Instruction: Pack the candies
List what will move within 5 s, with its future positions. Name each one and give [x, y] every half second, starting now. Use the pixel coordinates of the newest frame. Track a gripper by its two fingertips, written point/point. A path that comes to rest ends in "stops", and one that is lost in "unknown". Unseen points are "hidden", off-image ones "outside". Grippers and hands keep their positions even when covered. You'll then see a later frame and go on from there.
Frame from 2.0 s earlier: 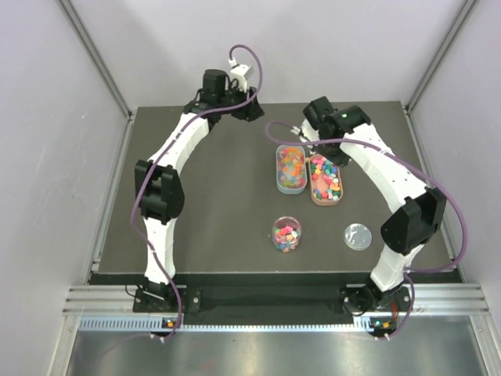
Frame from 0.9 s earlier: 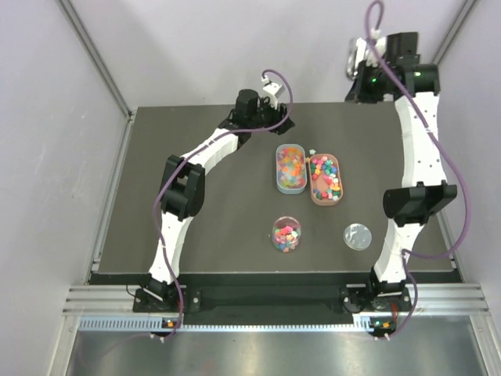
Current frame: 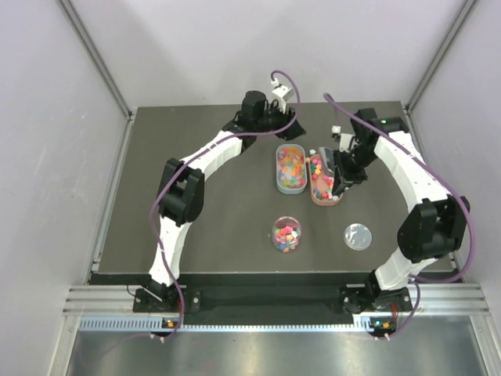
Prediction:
metal scoop: [330, 166] [327, 168] [325, 170] [337, 189] [338, 186] [334, 183] [325, 179] [324, 178] [321, 172] stops
pink candy tray: [326, 179] [326, 179] [326, 179] [326, 179] [328, 179] [328, 179] [323, 174] stops
robot's left gripper: [299, 127]/[306, 132] [319, 157]/[324, 161] [319, 157]/[324, 161] [302, 126]/[310, 132] [275, 135]/[284, 139] [267, 133]/[275, 137] [267, 136]/[275, 140] [276, 127]/[284, 132] [299, 133]/[306, 136] [310, 134]/[318, 138] [311, 137]/[318, 141]
robot's right gripper: [334, 194]/[336, 194] [331, 193]/[332, 193] [334, 174]/[336, 174] [344, 191]/[346, 190] [344, 188]/[345, 188] [337, 184]/[339, 183] [331, 194]/[333, 194] [328, 195]/[330, 195] [325, 185]/[327, 185] [326, 188]/[327, 188] [323, 185]/[325, 185]

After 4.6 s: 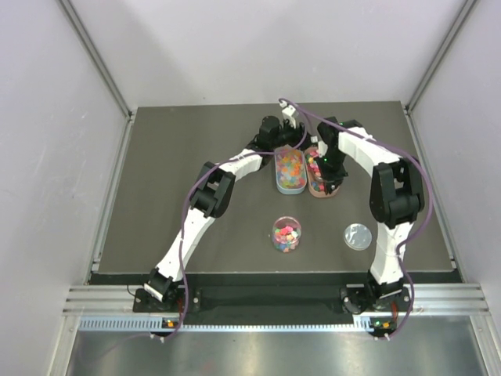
metal scoop: [322, 175] [320, 172] [319, 170] [318, 169] [317, 168] [317, 167] [321, 156] [323, 167] [321, 205] [309, 226] [303, 229]
robot's left gripper: [309, 134]/[317, 139] [311, 138]/[318, 142] [310, 139]/[317, 143] [305, 133]/[312, 136] [281, 114]/[291, 119] [243, 103]/[255, 110] [234, 105]/[247, 113] [223, 109]/[236, 117] [212, 137]/[226, 144] [204, 137]/[219, 144] [200, 144]/[215, 151]
robot's right gripper: [327, 193]/[329, 193] [323, 186]/[325, 186] [320, 187]/[322, 187] [320, 187]/[322, 187] [321, 187]/[323, 187] [323, 189]/[324, 188] [326, 183]/[328, 182] [343, 184]/[345, 183] [350, 211]/[350, 209] [341, 223]/[341, 221] [339, 221]/[338, 219]

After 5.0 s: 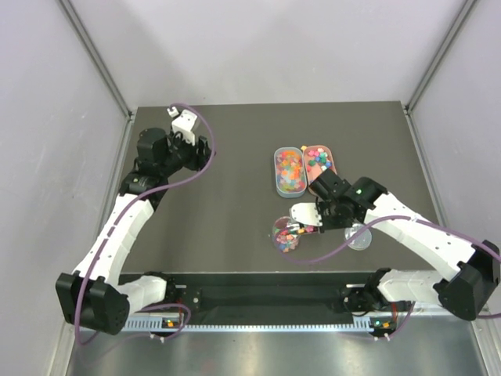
metal scoop: [302, 229] [299, 229] [297, 227] [297, 220] [334, 161] [366, 175] [369, 175] stops
robot's left gripper: [200, 145]/[214, 152] [198, 150]/[213, 157] [199, 150]/[214, 157] [200, 150]/[214, 157] [204, 148]/[217, 150] [207, 145]/[220, 146] [215, 141]/[229, 143] [216, 141]/[229, 143] [214, 149]/[228, 151] [212, 155]/[226, 158] [212, 157]/[226, 160]
robot's right gripper: [339, 220]/[338, 218] [342, 218]/[341, 216] [343, 211]/[342, 209] [345, 208]/[344, 205] [379, 186]/[381, 185] [374, 194]/[375, 193] [371, 192]/[375, 191] [372, 191]/[389, 183] [376, 240]/[370, 216] [364, 250]/[352, 226] [361, 246]/[351, 220]

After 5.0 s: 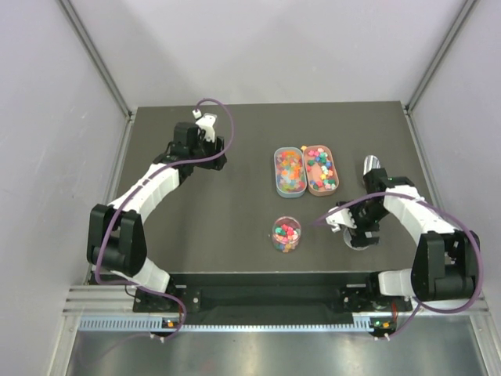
round silver lid: [358, 237] [358, 237] [359, 238] [360, 237] hidden hidden hidden hidden [288, 228] stops
robot's left gripper: [212, 157]/[226, 160] [213, 158]/[227, 161] [215, 159]/[228, 162] [217, 159]/[230, 162] [218, 158]/[231, 162] [199, 156]/[213, 159] [193, 160]/[207, 161] [193, 162]/[207, 163] [193, 164]/[207, 165] stops
robot's right gripper: [361, 246]/[351, 221] [362, 248]/[353, 222] [362, 252]/[354, 227] [363, 246]/[359, 223] [341, 200]/[334, 173] [299, 223]/[285, 200] [302, 240]/[289, 217] [292, 237]/[281, 214] stops

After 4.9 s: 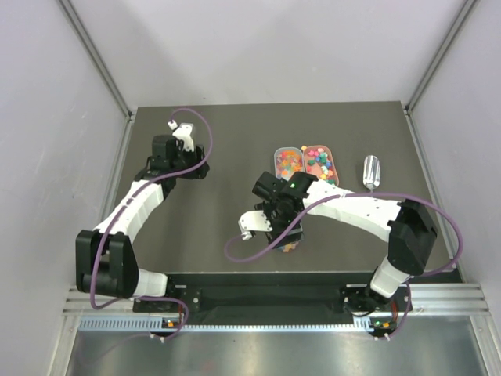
robot's left gripper: [194, 166]/[208, 168] [195, 159]/[213, 163] [195, 160]/[213, 164] [194, 162]/[212, 165] [195, 167]/[213, 171] [196, 168]/[213, 171] [196, 169]/[214, 172] [196, 168]/[213, 171] [196, 170]/[215, 171] [215, 214]/[230, 226] [230, 211]/[249, 224]
robot's right gripper: [291, 240]/[281, 217] [292, 237]/[284, 212] [292, 240]/[283, 216] [291, 240]/[283, 216] [291, 240]/[282, 216] [291, 243]/[282, 216] [284, 238]/[275, 211] [281, 240]/[272, 213] [271, 209]/[274, 177] [308, 186]/[328, 160] [316, 193]/[336, 168]

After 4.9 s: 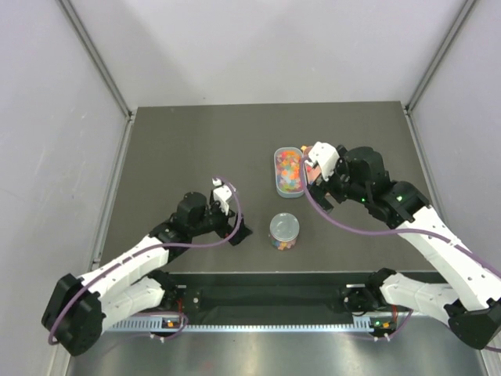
clear candy jar: [284, 232] [284, 232] [286, 230] [292, 222] [294, 213] stops
round silver lid: [284, 226] [284, 226] [286, 225] [292, 217] [294, 208] stops
robot's left gripper: [235, 215]/[252, 230] [237, 231]/[255, 247] [259, 229]/[277, 247] [273, 241]/[290, 259] [296, 237]/[318, 249] [267, 258]/[288, 274] [252, 211]/[265, 236] [268, 216]/[276, 242] [273, 204]/[282, 228] [278, 204]/[287, 228] [283, 206]/[291, 229]
robot's right gripper: [315, 194]/[335, 168] [311, 195]/[330, 170] [309, 192]/[328, 168] [316, 197]/[335, 172] [318, 208]/[336, 182] [322, 203]/[341, 178] [313, 190]/[332, 167] [314, 183]/[334, 162] stops

